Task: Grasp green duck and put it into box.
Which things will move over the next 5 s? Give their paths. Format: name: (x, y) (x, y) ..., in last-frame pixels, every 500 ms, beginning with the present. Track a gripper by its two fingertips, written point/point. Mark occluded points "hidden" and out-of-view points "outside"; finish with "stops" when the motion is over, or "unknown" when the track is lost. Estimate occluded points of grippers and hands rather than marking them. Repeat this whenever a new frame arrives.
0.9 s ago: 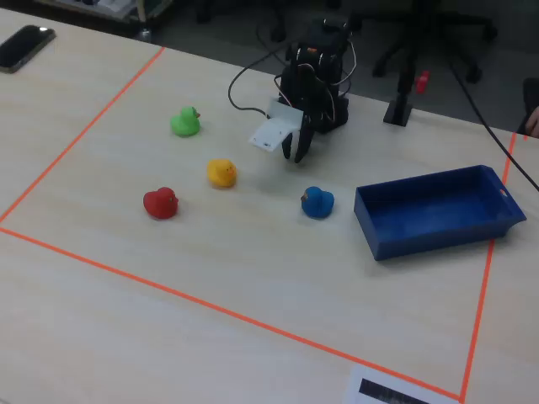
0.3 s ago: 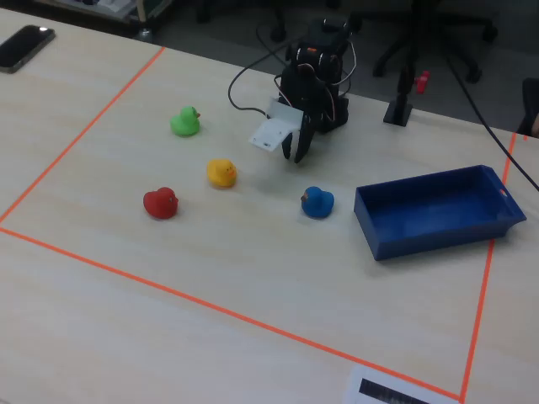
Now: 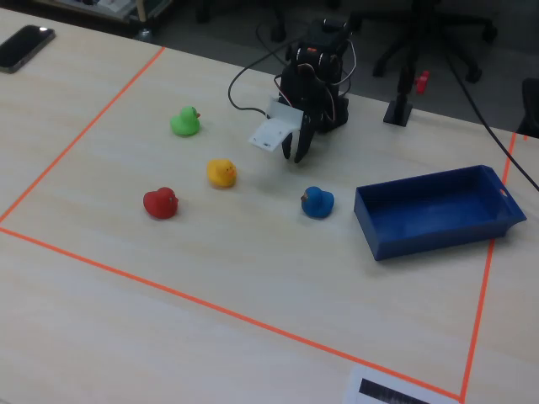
green duck: (185, 122) (185, 122) (185, 122) (185, 122) (185, 122) (185, 122) (185, 122) (185, 122) (185, 122) (183, 119) (191, 102)
black robot gripper: (287, 159)/(296, 162) (287, 159)/(296, 162) (287, 159)/(294, 161) (262, 138)/(270, 145) (194, 96)/(201, 112) (166, 84)/(170, 105) (175, 95)/(180, 117) (182, 105)/(188, 129) (183, 114)/(191, 139) (182, 121)/(187, 133) (190, 106)/(195, 116)

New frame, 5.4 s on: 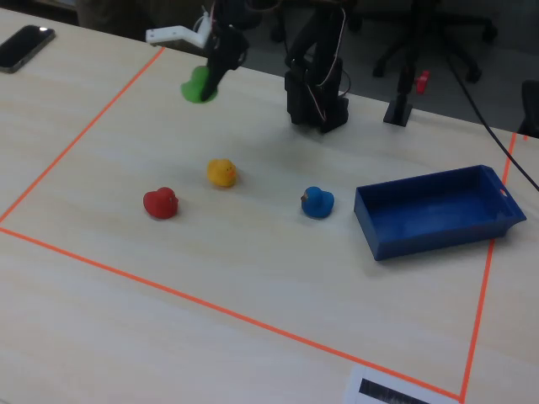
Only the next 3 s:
green duck: (200, 86) (294, 133) (387, 179) (428, 204) (453, 219) stops
black robot gripper: (199, 90)/(203, 101) (293, 137)/(302, 144) (387, 183)/(402, 187) (364, 170)/(376, 173) (322, 151)/(331, 152) (284, 144)/(290, 144) (291, 160)/(296, 161)

